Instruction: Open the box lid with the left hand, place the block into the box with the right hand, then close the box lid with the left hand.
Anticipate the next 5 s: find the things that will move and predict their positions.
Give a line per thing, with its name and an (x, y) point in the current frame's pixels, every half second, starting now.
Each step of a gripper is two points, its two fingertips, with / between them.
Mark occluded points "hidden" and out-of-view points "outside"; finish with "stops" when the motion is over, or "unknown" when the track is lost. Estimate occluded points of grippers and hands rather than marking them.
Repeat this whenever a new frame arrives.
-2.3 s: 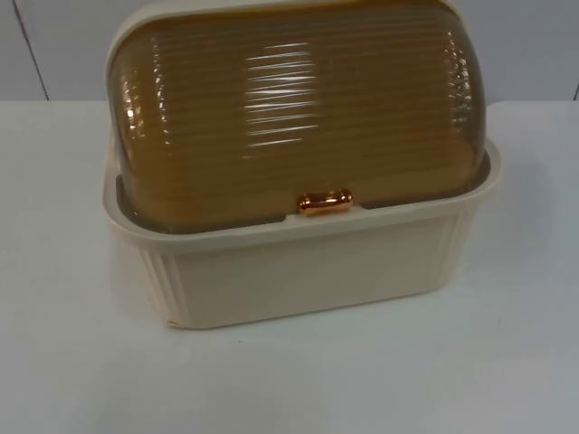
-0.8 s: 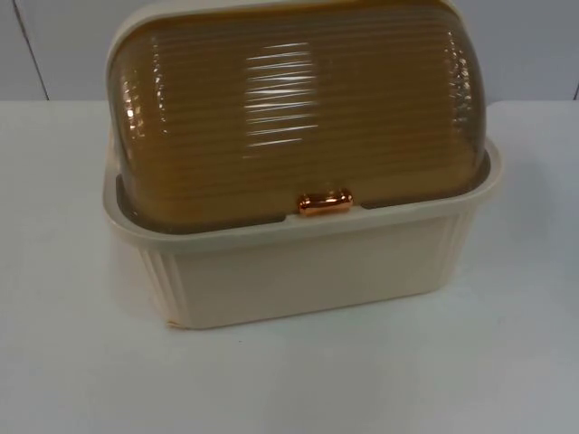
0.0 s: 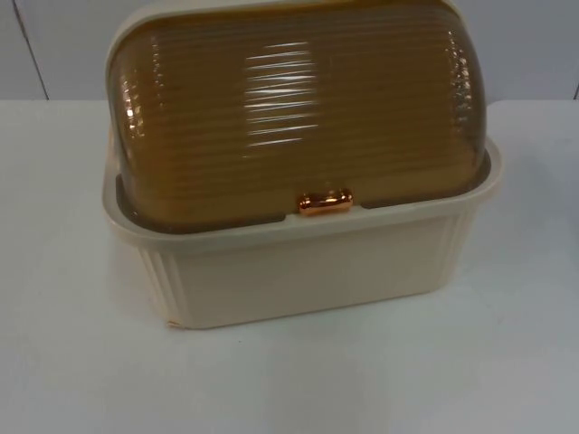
left gripper: outside outside (222, 5)/(257, 136) (309, 50)/(341, 206) (341, 95)/(370, 254) (331, 116)/(357, 260) (327, 171)/(338, 234) (324, 202)/(327, 217) (324, 197)/(326, 212) (323, 190)/(325, 206) (322, 180)/(325, 196)

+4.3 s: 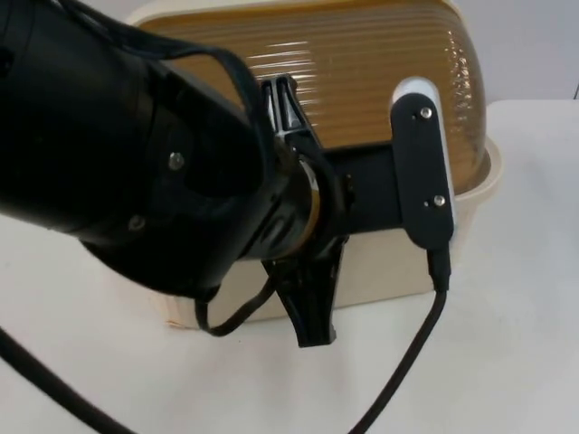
amber ribbed box lid: (297, 112) (296, 107) (296, 102) (295, 85) (294, 64) (293, 52) stops
left gripper: (324, 194)/(326, 211) (323, 184)/(325, 200) (321, 174)/(324, 189) (317, 125)/(319, 140) (312, 67)/(314, 81) (302, 29)/(303, 44) (291, 10)/(294, 24) (287, 4)/(300, 18) (285, 0)/(304, 14) outside outside

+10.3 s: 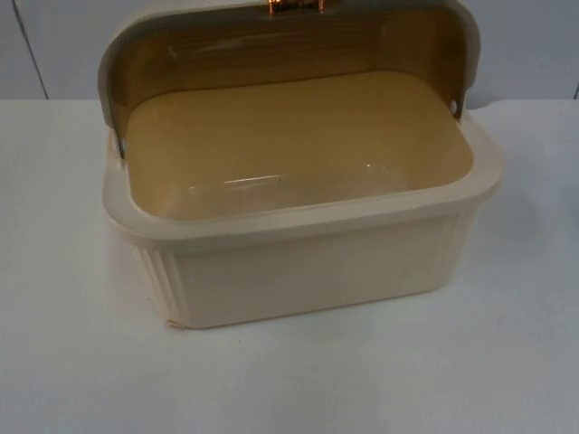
red block: hidden (575, 67) (460, 22) (424, 28) (388, 34) (347, 70) (349, 115) (354, 125) (356, 131) hidden hidden
right gripper: outside (568, 69)/(577, 45) (428, 29)/(470, 7) (392, 39)/(435, 13) (356, 50)/(399, 18) (318, 87)/(359, 54) (331, 133)/(364, 96) (336, 143)/(369, 106) (328, 150)/(385, 108) (326, 137)/(414, 87) (427, 20)/(502, 0)

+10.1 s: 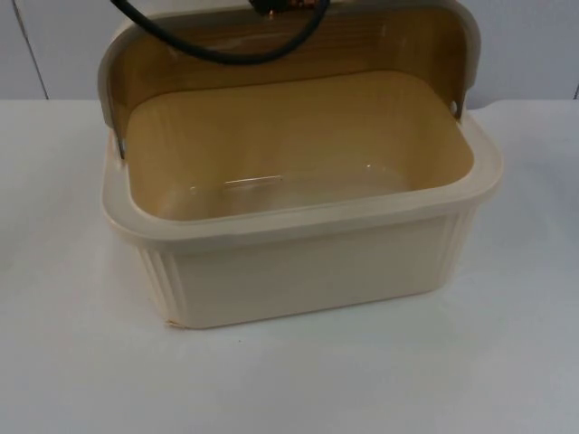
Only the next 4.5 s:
amber ribbed box lid: (289, 52) (291, 49) (292, 48) (294, 75) (296, 101) (297, 112) stops
left gripper: (280, 0)/(288, 3) (294, 0)/(306, 5) (309, 0)/(324, 11) (317, 23)/(334, 78) (324, 45)/(345, 145) (355, 50)/(380, 165) outside outside outside outside

